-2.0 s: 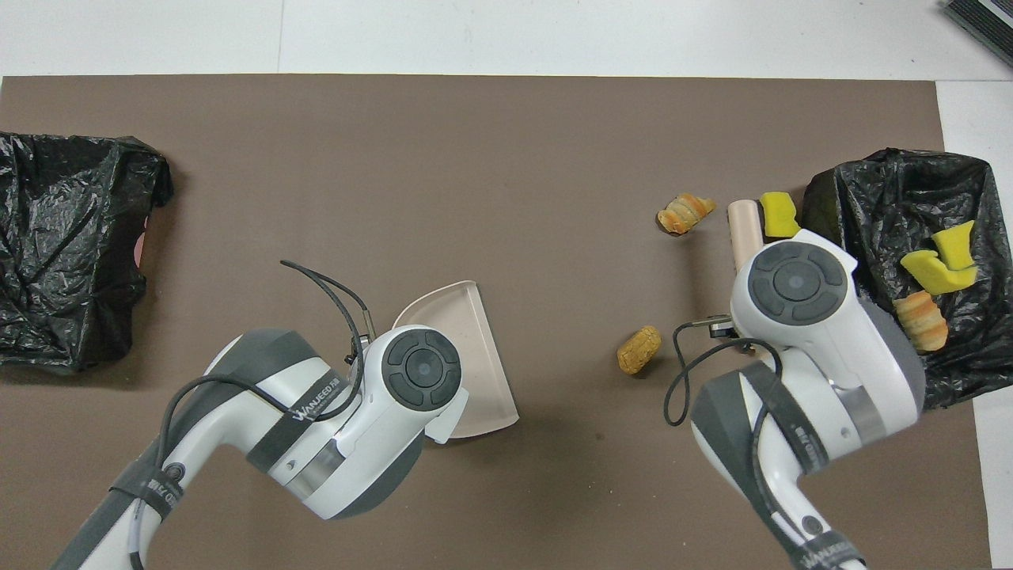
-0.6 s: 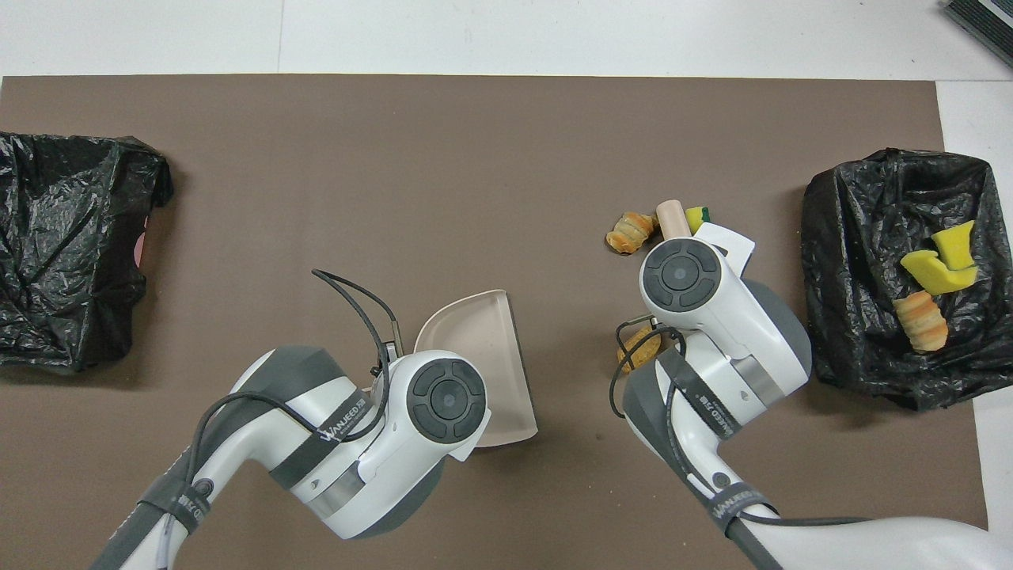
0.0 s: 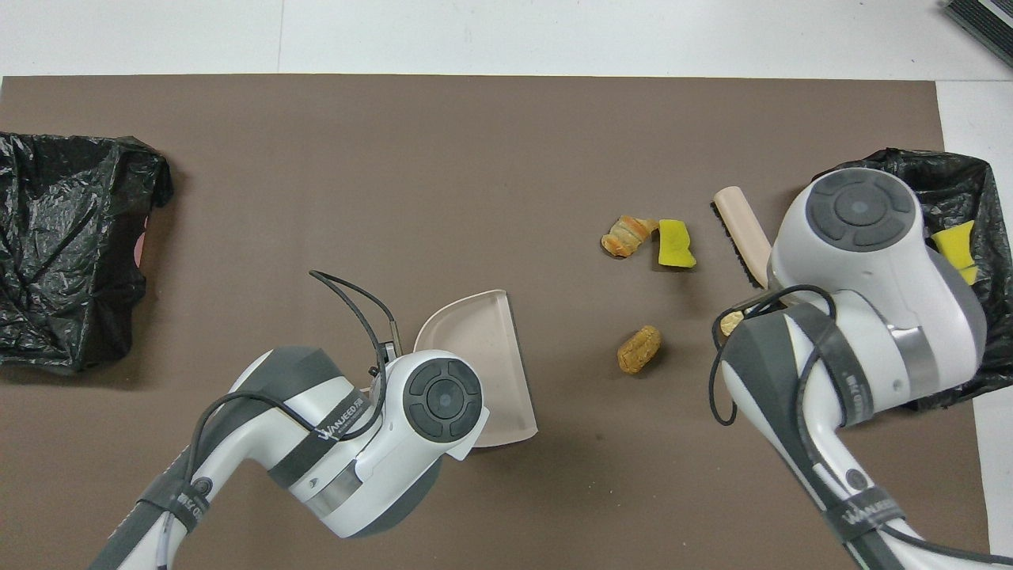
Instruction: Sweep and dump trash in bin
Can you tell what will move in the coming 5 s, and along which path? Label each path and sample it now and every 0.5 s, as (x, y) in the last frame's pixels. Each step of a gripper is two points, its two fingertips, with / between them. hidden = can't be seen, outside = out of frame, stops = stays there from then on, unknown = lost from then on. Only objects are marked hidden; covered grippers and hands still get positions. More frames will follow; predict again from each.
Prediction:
beige hand brush: (777, 285) (795, 339) (785, 370) (712, 359) (668, 353) (691, 303) (721, 234) (692, 250) (656, 291) (603, 347) (572, 380)
striped croissant: (627, 236) (627, 236) (627, 236) (625, 233) (615, 219) (611, 217) (612, 216) (603, 224) (576, 263) (527, 326) (489, 359)
yellow sponge piece: (676, 244) (676, 244) (676, 244) (659, 238) (640, 243) (632, 224) (640, 189) (631, 190) (602, 222) (548, 282) (518, 315)
golden brown nugget: (638, 348) (638, 348) (638, 348) (638, 348) (617, 360) (616, 361) (616, 361) (616, 361) hidden hidden hidden
pale bread piece: (747, 328) (747, 328) (753, 325) (691, 320) (630, 323) (627, 323) (627, 323) (627, 323) (619, 331) (611, 340) hidden
robot's right gripper: (798, 305)/(780, 312) (816, 360)/(797, 363) (797, 389)/(780, 391) (723, 375)/(707, 379) (683, 376)/(667, 381) (708, 322)/(692, 329) (738, 247)/(724, 257) (709, 240)/(697, 251) (680, 298)/(669, 310) (626, 363)/(616, 375) (585, 401)/(572, 411)

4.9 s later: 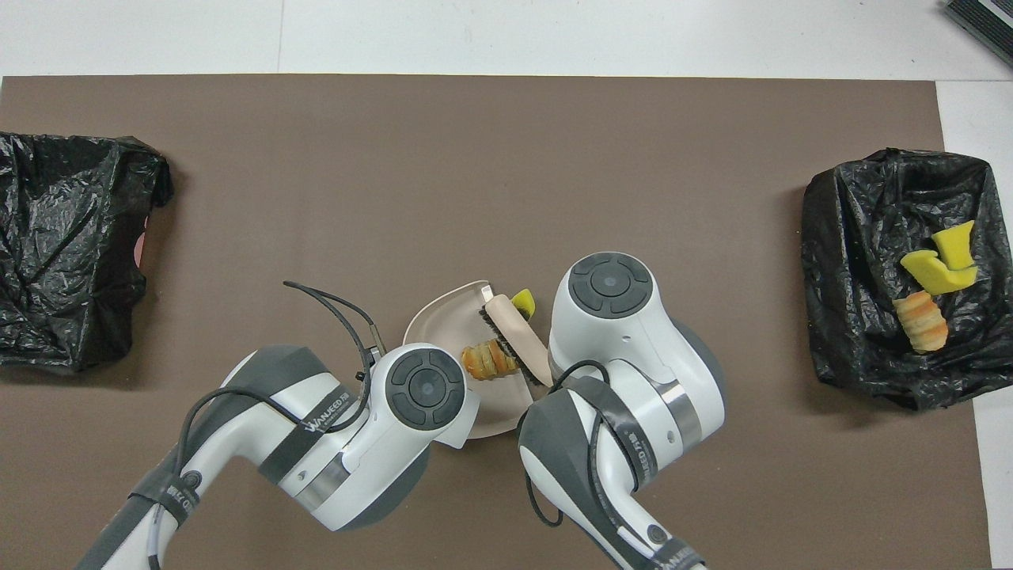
beige dustpan: (453, 364) (453, 364) (453, 364) (453, 364) (453, 364) (453, 364) (452, 364) (450, 364) (424, 358) (387, 327) (295, 294)
beige hand brush: (559, 380) (631, 377) (673, 416) (657, 438) (595, 433) (526, 423) (537, 423) (579, 410) (568, 423) (514, 459) (508, 459)
striped croissant: (489, 359) (489, 359) (489, 359) (489, 359) (468, 351) (440, 340) (434, 339) (435, 337) (419, 329) (382, 299) (292, 265)
yellow sponge piece: (514, 312) (533, 331) (538, 336) (538, 336) (509, 326) (470, 314) (462, 317) (464, 318) (453, 310) (420, 280) (331, 246)
golden brown nugget: hidden (611, 396) (611, 396) (611, 396) (559, 393) (489, 390) (482, 398) (476, 399) (450, 391) (414, 364) (323, 333)
pale bread piece: hidden (587, 370) (587, 370) (587, 370) (538, 366) (470, 361) (465, 364) (461, 364) (442, 356) (406, 329) (316, 297)
robot's left gripper: (386, 405)/(379, 386) (386, 405)/(379, 387) (387, 405)/(379, 387) (387, 406)/(379, 387) (387, 406)/(379, 387) (387, 406)/(379, 387) (387, 406)/(379, 387) (381, 399)/(375, 380) (355, 377)/(353, 357) (313, 344)/(312, 323) (225, 317)/(223, 295)
robot's right gripper: (580, 398)/(568, 408) (657, 399)/(642, 407) (694, 442)/(677, 446) (671, 470)/(654, 470) (612, 451)/(596, 451) (539, 450)/(523, 453) (556, 447)/(540, 449) (597, 434)/(580, 437) (586, 449)/(569, 453) (525, 488)/(509, 490) (540, 488)/(494, 495)

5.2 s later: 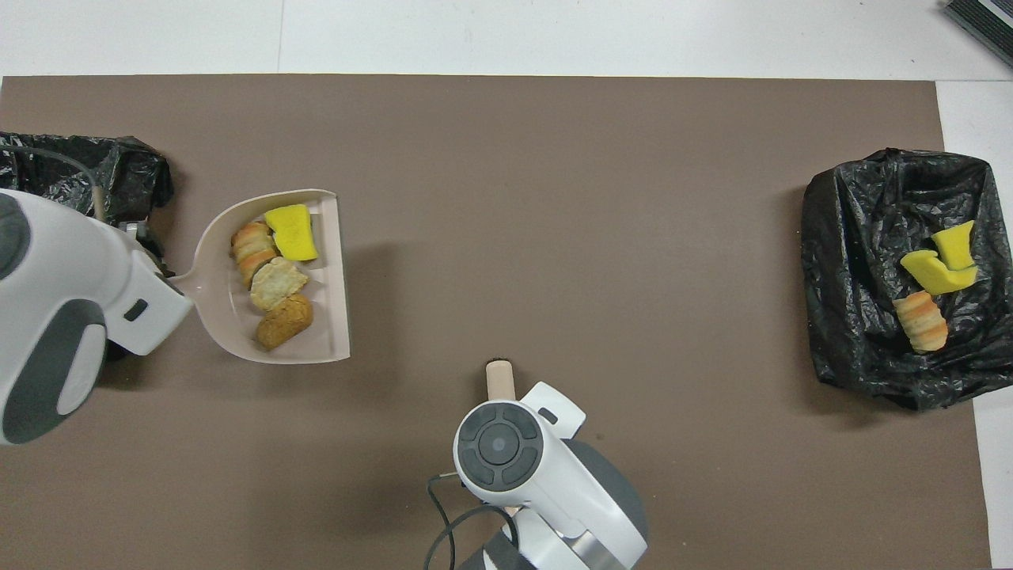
beige dustpan: (255, 279) (105, 237) (3, 233) (0, 232) hidden hidden hidden hidden (15, 189) (113, 184) (268, 189)
striped croissant: (252, 250) (108, 209) hidden hidden (0, 190) (19, 218) (26, 225) (27, 225) (27, 225) hidden hidden
yellow sponge piece: (291, 231) (149, 191) (8, 185) hidden (22, 198) (53, 202) (66, 200) (68, 199) (68, 199) hidden hidden
golden brown nugget: (283, 320) (147, 285) (4, 279) hidden (22, 282) (48, 301) stops
pale bread piece: (277, 283) (136, 244) (3, 236) hidden (8, 239) (67, 249) (83, 253) stops
robot's left gripper: (164, 299)/(162, 276) (6, 263)/(2, 239) outside outside outside outside outside outside outside (26, 224)/(15, 202) (219, 248)/(203, 232)
robot's right gripper: (557, 470)/(495, 478) (646, 371)/(576, 387) (799, 276)/(722, 294) (911, 254)/(829, 272) (996, 276)/(906, 288) (974, 308)/(885, 322) (954, 291)/(869, 303) (940, 266)/(858, 277) stops

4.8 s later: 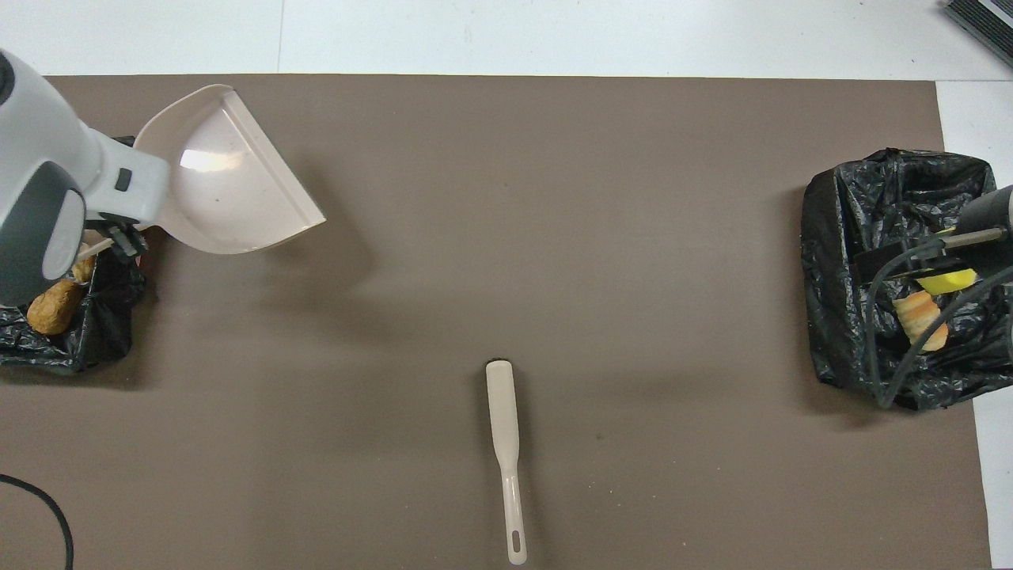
beige dustpan: (203, 184) (336, 195) (428, 198) (470, 201) (498, 218) (510, 229) stops
robot's left gripper: (137, 238)/(123, 219) (305, 263)/(287, 252) (417, 266)/(397, 261) (463, 254)/(443, 251) (498, 274)/(479, 272) (505, 285)/(486, 282) (502, 285)/(476, 281) (458, 229)/(395, 228) (326, 213)/(250, 204) (133, 252)/(44, 230) (103, 266)/(12, 244)

